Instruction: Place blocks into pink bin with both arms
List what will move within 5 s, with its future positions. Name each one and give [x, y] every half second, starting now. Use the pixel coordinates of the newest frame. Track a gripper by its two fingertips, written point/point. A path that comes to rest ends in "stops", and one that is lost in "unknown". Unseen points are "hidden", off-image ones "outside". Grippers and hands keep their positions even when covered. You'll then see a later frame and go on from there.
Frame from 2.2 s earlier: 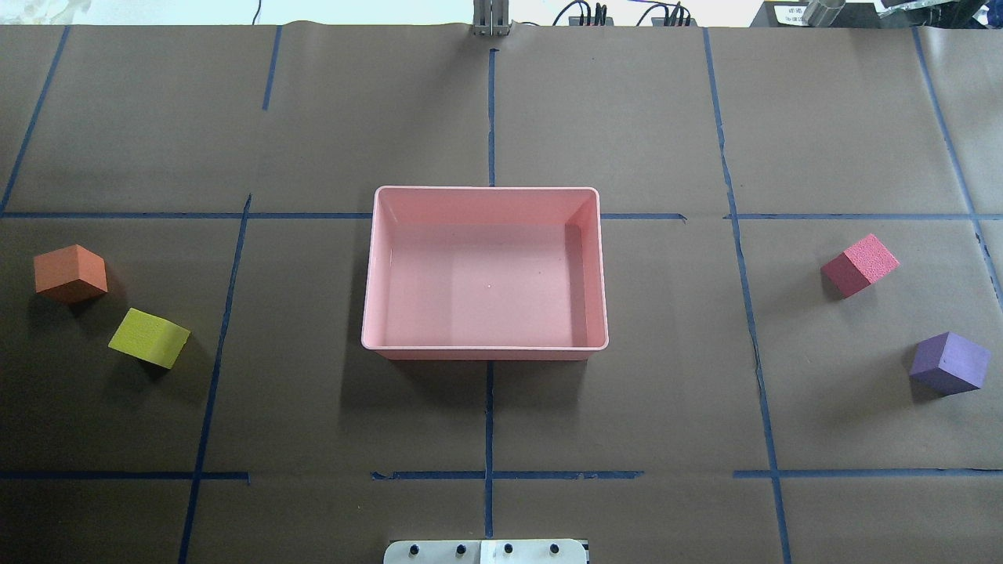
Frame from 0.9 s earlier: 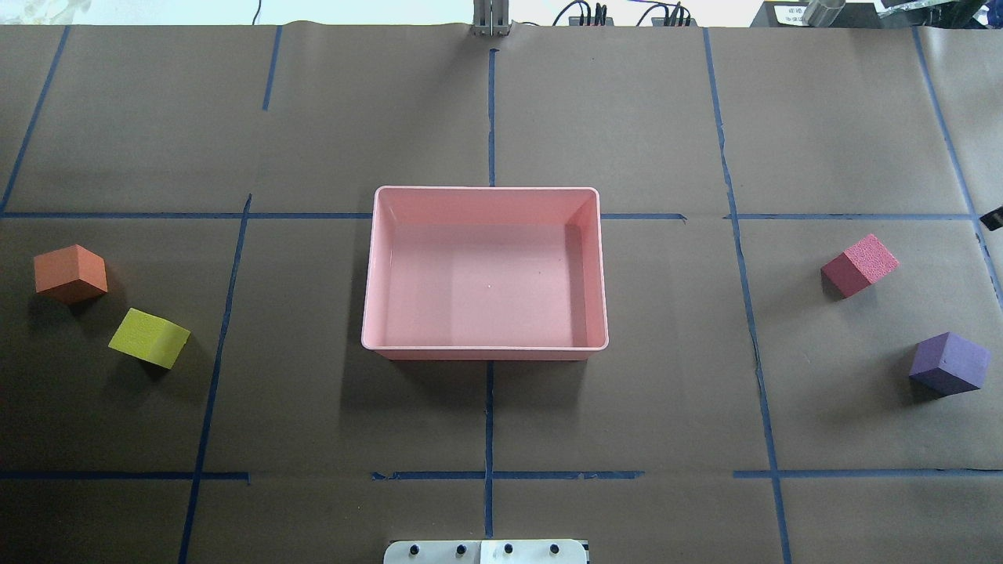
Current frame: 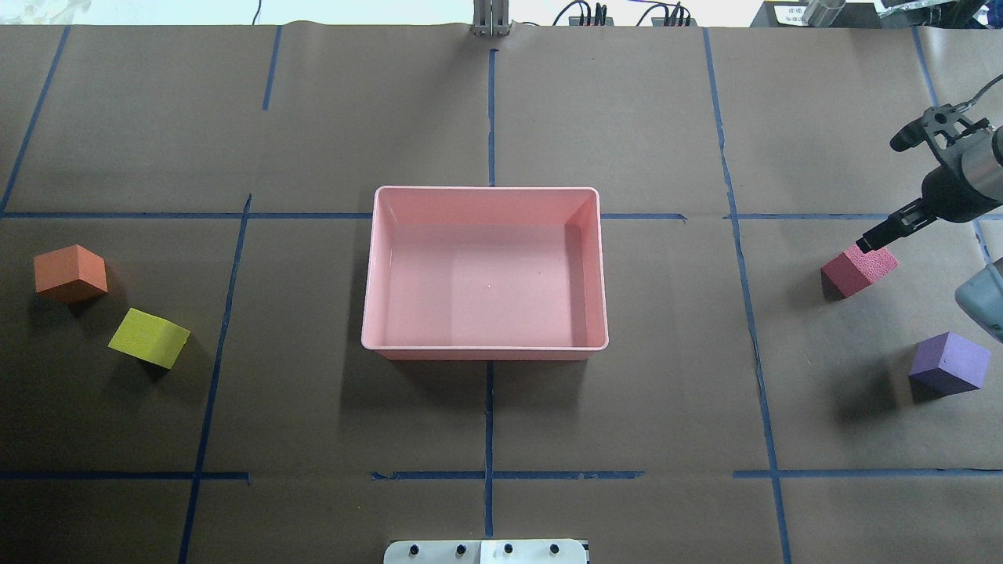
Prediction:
red block: [860, 265] [860, 265] [860, 265] [836, 236] [731, 249] [616, 267] [549, 282] [531, 296] stops
robot's left gripper: outside outside outside outside outside outside outside outside outside outside/[10, 244] outside/[60, 245]
robot's right gripper: [863, 248]/[906, 223] [844, 272]/[887, 248] [838, 278]/[869, 260] [815, 246]/[847, 233] [717, 207]/[757, 205] [575, 238]/[618, 243] [512, 283]/[570, 292] [536, 256]/[602, 260] [632, 192]/[698, 185] [768, 149]/[827, 129] [862, 144]/[916, 118]

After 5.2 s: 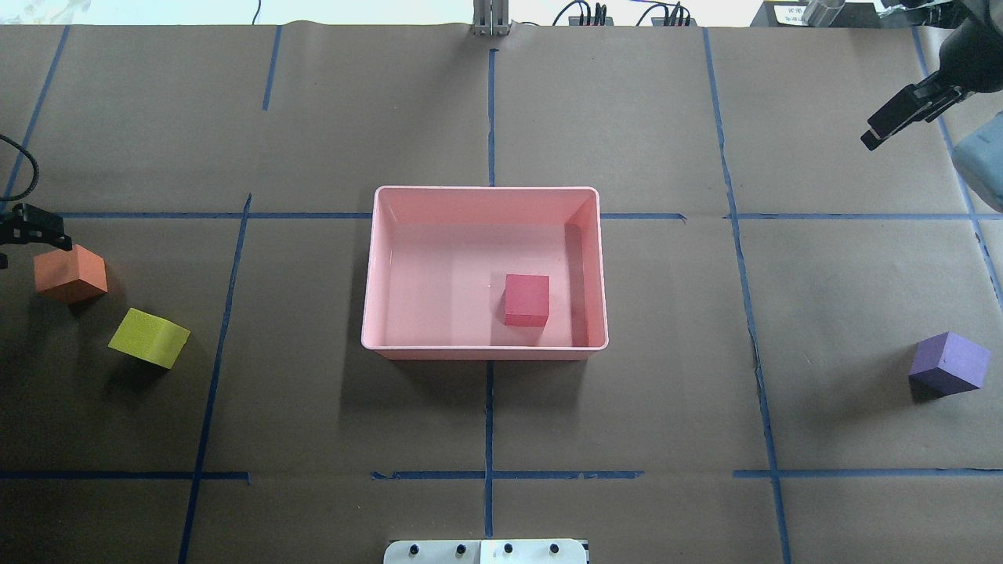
orange block: [71, 273] [71, 273] [71, 273] [88, 260] [165, 204] [287, 193] [426, 246] [465, 258] [487, 265] stops
robot's left gripper: [11, 263]/[70, 247] [31, 278]/[90, 264] [41, 281]/[97, 269] [70, 268]/[106, 261] [156, 200]/[190, 195] [291, 188]/[327, 182] [406, 243]/[449, 240] [413, 261]/[478, 260] stops
robot's right gripper: [868, 146]/[922, 119] [875, 152]/[929, 126] [880, 158]/[934, 132] [892, 170]/[945, 144] [944, 205]/[993, 175] [996, 266]/outside outside [990, 324]/outside [965, 365]/[989, 318] [955, 387]/[975, 339] [941, 391]/[957, 353]

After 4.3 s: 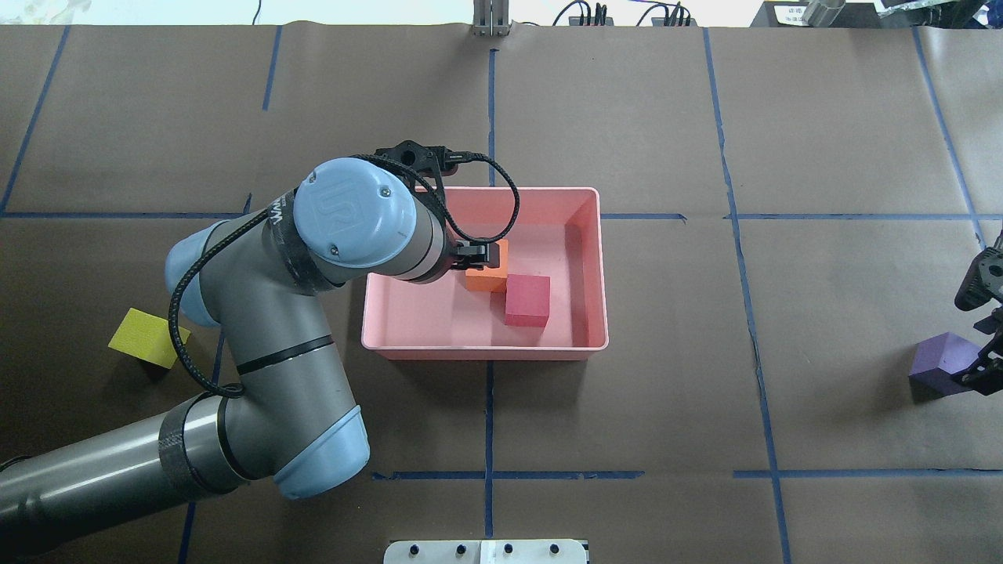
purple block: [950, 363] [938, 356] [926, 349] [917, 343] [859, 272] [743, 230] [631, 245] [534, 269] [526, 276] [519, 284] [519, 284]
robot's left gripper: [414, 263]/[479, 262] [413, 263]/[478, 263] [408, 265]/[473, 265] [390, 266]/[454, 270] [315, 239]/[377, 257] [195, 221]/[250, 249] [86, 235]/[134, 267] [41, 261]/[89, 292] [52, 270]/[102, 294] [104, 306]/[154, 328] [125, 330]/[175, 351]
robot's right gripper: [959, 379]/[981, 331] [947, 394]/[965, 350] [930, 382]/[942, 352] [897, 355]/[917, 330] [836, 288]/[867, 275] [718, 235]/[758, 231] [567, 245]/[610, 247] [502, 262]/[558, 267] [515, 242]/[581, 243] [577, 232]/[642, 227] [595, 234]/[660, 227]

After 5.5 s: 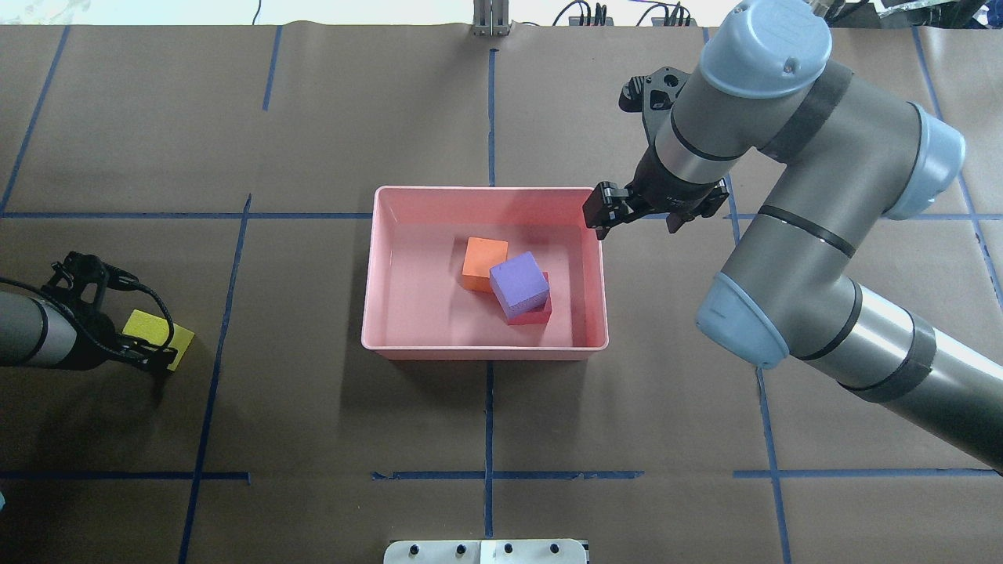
yellow block: [155, 340] [170, 331] [275, 278] [400, 267] [408, 313] stops
robot's left gripper: [140, 340]/[174, 355] [174, 321]/[209, 334] [270, 282]/[311, 291] [386, 269]/[427, 272] [385, 263]/[452, 269] [296, 240]/[363, 257] [72, 160]/[133, 192] outside outside outside outside
robot's right gripper: [601, 234]/[666, 227] [634, 223]/[699, 213] [729, 208]/[789, 191] [851, 201]/[905, 176] [912, 216]/[965, 188] [982, 229]/outside outside outside outside stops

